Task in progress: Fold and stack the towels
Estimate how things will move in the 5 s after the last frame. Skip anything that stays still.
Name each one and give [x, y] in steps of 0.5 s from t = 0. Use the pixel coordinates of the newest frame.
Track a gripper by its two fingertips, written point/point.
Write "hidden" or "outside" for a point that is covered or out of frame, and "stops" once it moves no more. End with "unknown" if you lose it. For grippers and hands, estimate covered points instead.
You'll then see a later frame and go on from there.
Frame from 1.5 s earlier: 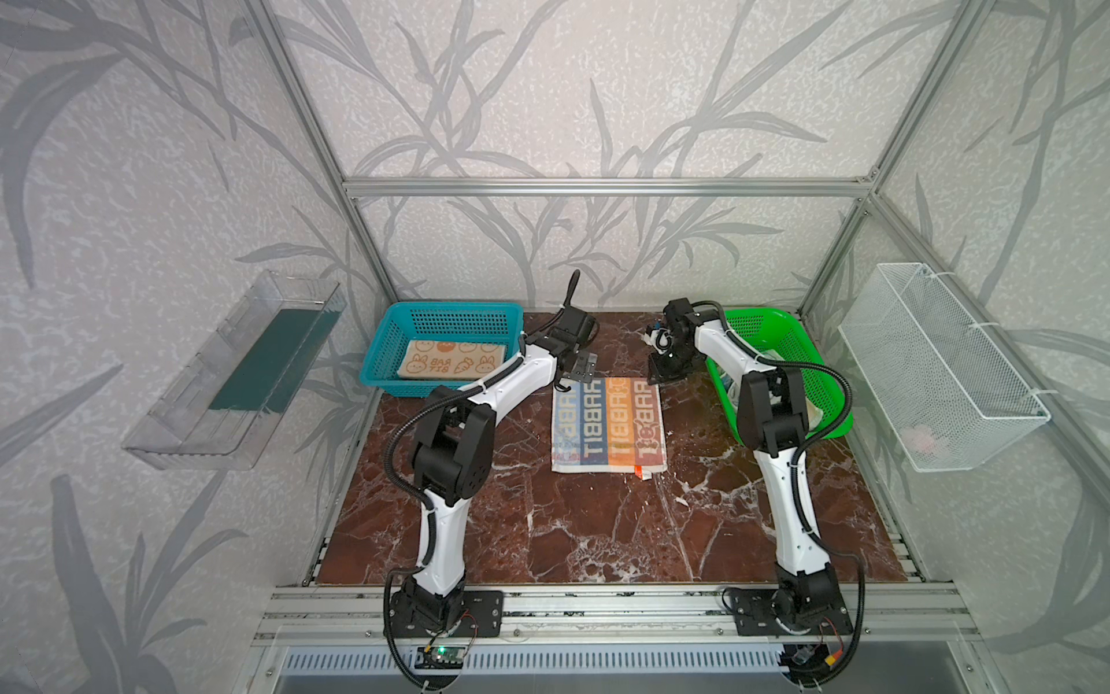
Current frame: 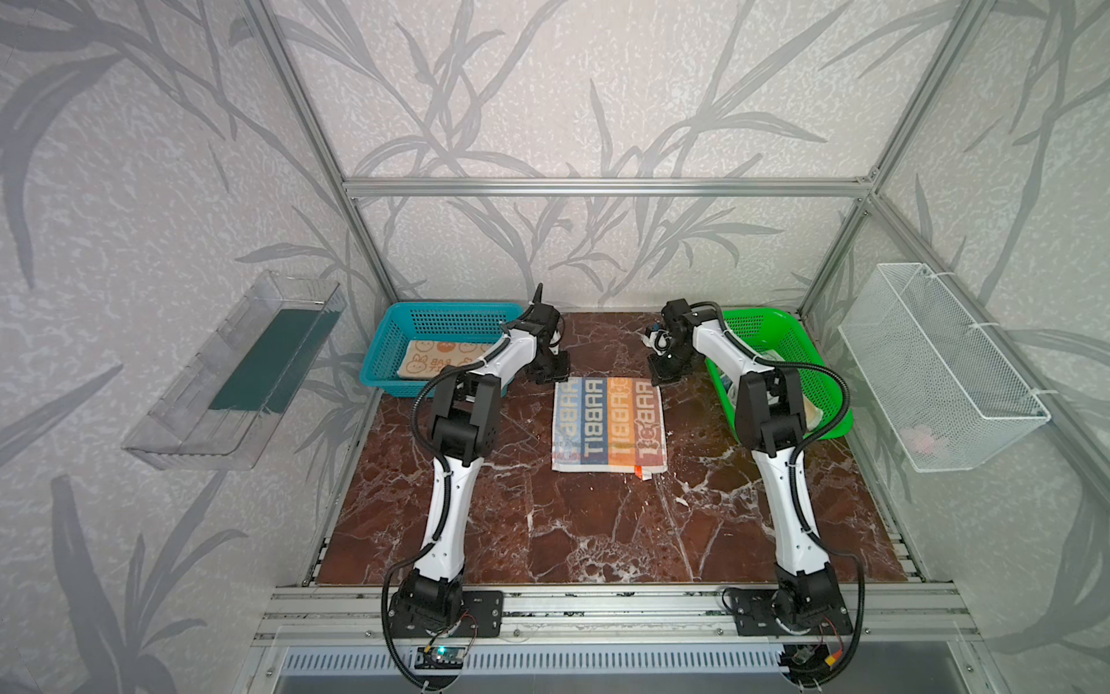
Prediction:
striped lettered towel: [609, 425] [607, 424] [606, 422] [606, 423] [607, 433] [606, 446] [605, 438] [605, 429] [605, 438] [604, 448] [604, 450]
robot's left gripper: [556, 381]/[568, 380] [558, 381]/[563, 380] [559, 379]/[560, 379] [558, 369]/[558, 368] [554, 393]/[554, 393] [549, 436]/[549, 436] [553, 410]/[553, 410] [559, 372]/[560, 372] [554, 404]/[554, 404] [550, 410]/[550, 410] [548, 434]/[549, 433]
robot's right gripper: [653, 384]/[655, 384] [653, 384]/[654, 384] [653, 384]/[654, 384] [657, 375]/[658, 375] [664, 407]/[665, 407] [660, 456]/[661, 456] [657, 437]/[659, 437] [662, 394]/[664, 394] [659, 421]/[660, 421] [660, 434]/[661, 434] [657, 456]/[659, 456]

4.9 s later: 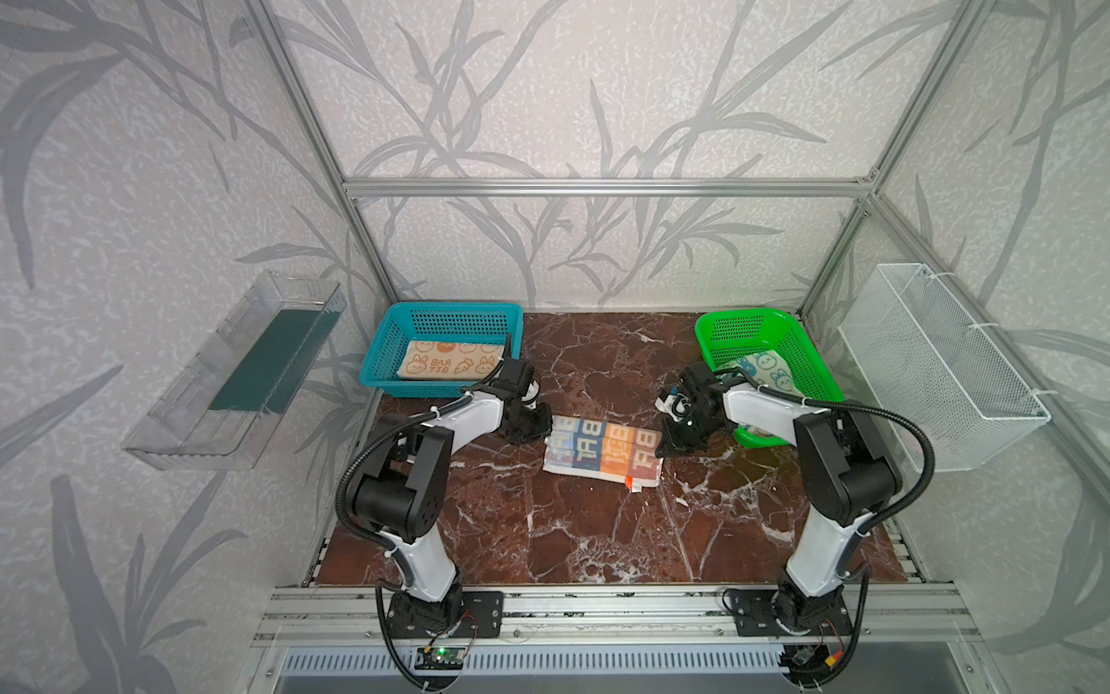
striped lettered towel: [604, 451] [605, 444] [607, 436] [609, 430] stops
robot's left gripper: [547, 433]/[548, 433] [553, 409]/[554, 409] [550, 414]/[551, 414] [551, 419]/[554, 418] [544, 416]/[574, 408] [556, 444]/[590, 429] [555, 436]/[591, 424] [545, 433]/[582, 424] [554, 436]/[591, 428] [573, 434]/[593, 430] [577, 433]/[579, 433]
robot's right gripper: [658, 455]/[659, 456] [660, 424]/[661, 425] [662, 425]/[663, 426] [662, 433]/[664, 433] [647, 424]/[672, 427] [630, 440]/[662, 447] [637, 437]/[670, 445] [651, 430]/[687, 435] [643, 437]/[678, 442] [632, 438]/[667, 443] [629, 438]/[664, 443]

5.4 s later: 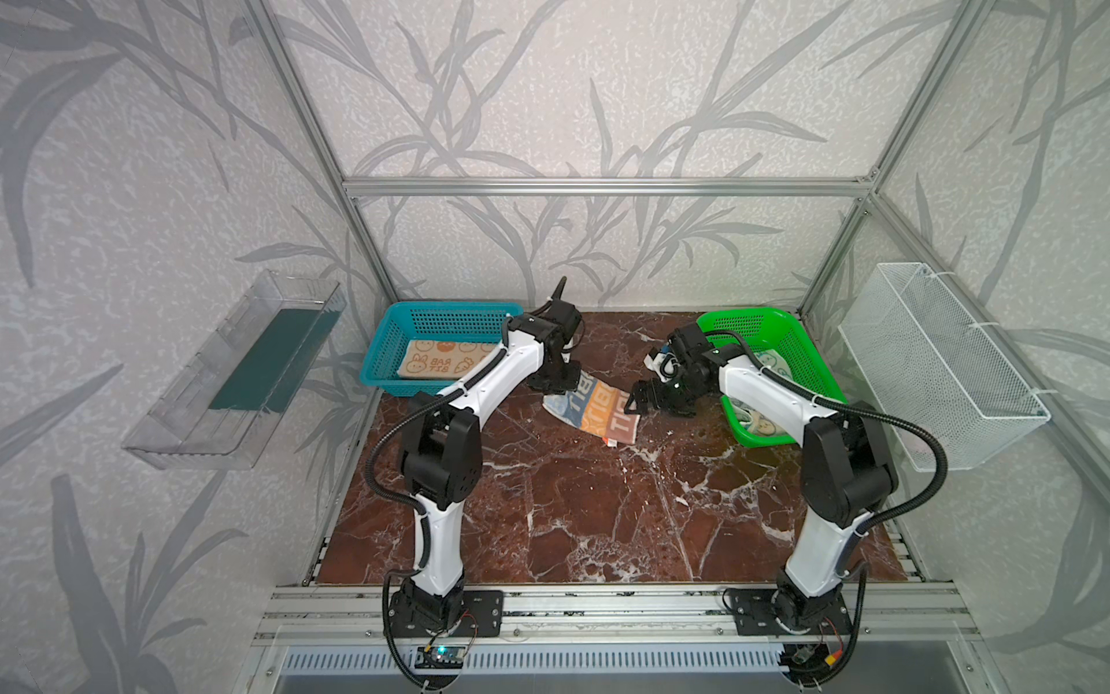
striped lettered towel: [593, 408] [538, 364] [513, 348] [492, 337] [487, 347] [472, 361] [470, 359] [468, 358] [465, 358] [463, 359] [453, 359]
robot's left gripper: [561, 391]/[563, 391] [519, 343]/[521, 343] [489, 322]/[492, 323] [457, 334]/[460, 334] [449, 351]/[450, 351] [435, 353]/[437, 353] [432, 352]/[434, 353] [428, 341]/[430, 341] [424, 350]/[426, 351] [403, 334]/[443, 342] [520, 314]/[560, 334]
robot's right gripper: [625, 412]/[659, 415] [590, 367]/[622, 364] [553, 366]/[585, 360] [544, 367]/[577, 361] [541, 364]/[574, 359] [542, 369]/[574, 363] [543, 371]/[576, 365] [544, 375]/[577, 370] [545, 376]/[577, 372] [561, 370]/[594, 366] [679, 346]/[720, 353]

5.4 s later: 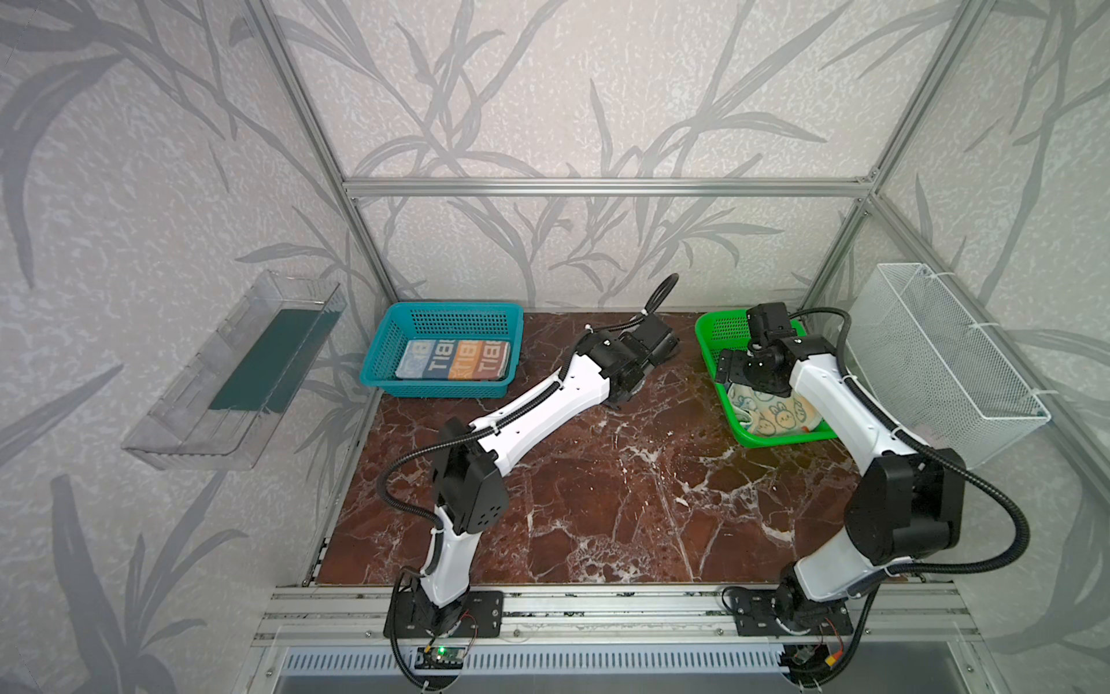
blue and cream rabbit towel: [770, 392] [770, 392] [750, 378] [730, 364] [705, 357] [659, 383] [612, 409] [610, 409] [607, 408] [605, 408] [604, 396]
robot's left gripper: [581, 346]/[617, 373] [621, 346]/[658, 373] [650, 343]/[687, 372] [653, 341]/[693, 366] [568, 346]/[614, 354] [520, 370]/[567, 369] [530, 402]/[574, 399] [525, 406]/[568, 400] [524, 412]/[567, 405] stops
robot's right gripper: [723, 372]/[768, 383] [739, 400]/[782, 413] [742, 419]/[750, 422] [749, 374]/[752, 375] [663, 315]/[666, 315] [629, 384]/[637, 386] [636, 400]/[665, 405] [601, 445]/[625, 445] [599, 446]/[614, 446] [605, 449]/[607, 449] [611, 348]/[613, 349]

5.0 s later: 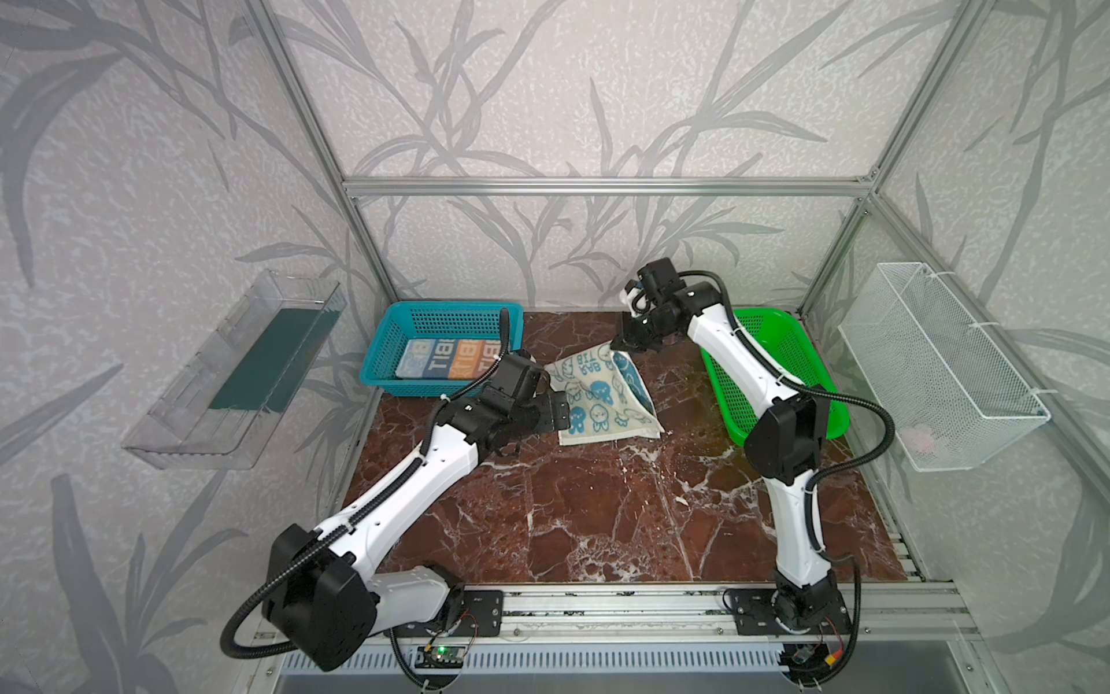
robot's left gripper: [523, 415]/[567, 409] [539, 424]/[580, 420] [547, 428]/[588, 423] [549, 433]/[589, 428] [549, 439]/[589, 434] [547, 445]/[585, 443] [551, 443]/[587, 442] [558, 448]/[589, 448] [563, 447]/[579, 448] [566, 444]/[579, 445] [574, 442]/[575, 442]
robot's right gripper: [611, 348]/[613, 349] [643, 362]/[667, 367] [660, 422]/[681, 425] [657, 428]/[672, 432] [661, 424]/[667, 425] [666, 425]/[670, 426] stops

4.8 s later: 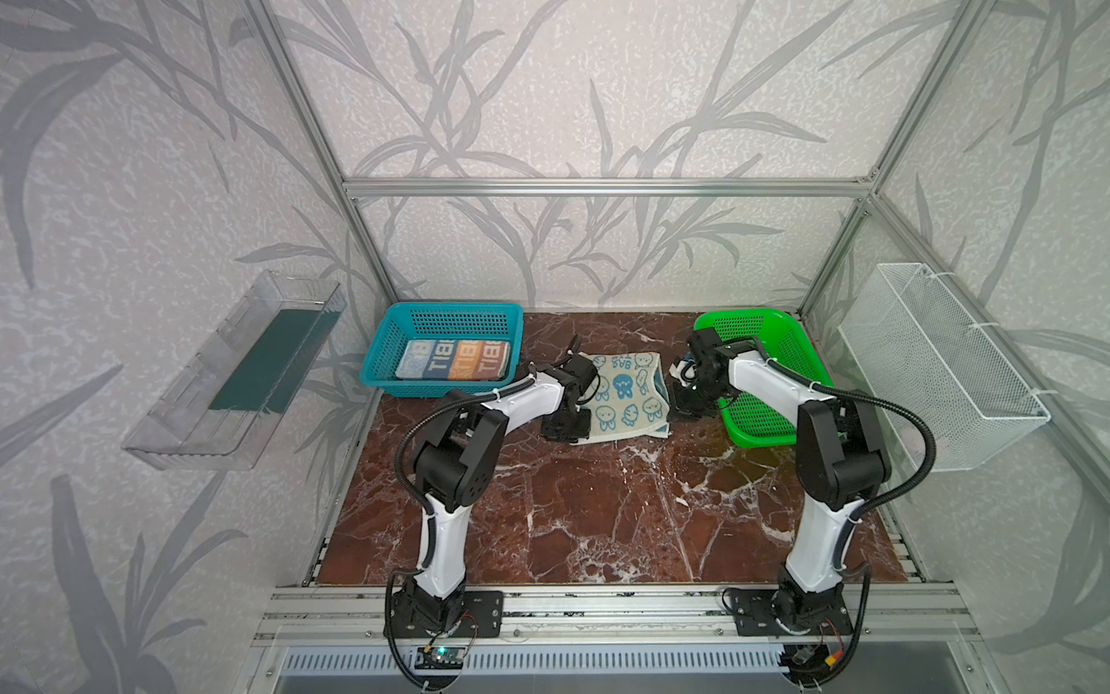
blue and cream rabbit towel: [619, 397] [618, 381] [609, 361] [612, 370] [603, 417] [603, 408] [603, 410] [602, 419] [601, 427] [597, 430] [592, 433]
robot's left gripper: [572, 443]/[575, 443] [570, 397]/[570, 397] [555, 288]/[556, 288] [521, 294]/[522, 294] [556, 302]/[556, 302] [561, 327]/[562, 327] [549, 401]/[549, 401] [546, 409]/[546, 409] [542, 458]/[542, 458] [542, 469]/[542, 469] [535, 473]/[538, 472]
robot's right gripper: [668, 420]/[670, 420] [666, 377]/[668, 377] [674, 306]/[676, 307] [720, 304]/[722, 304] [686, 317]/[687, 318] [668, 336]/[669, 337] [664, 412]/[665, 412] [665, 426]/[666, 427] [661, 466]/[663, 467] [658, 479]/[660, 480] [654, 475]/[664, 478]

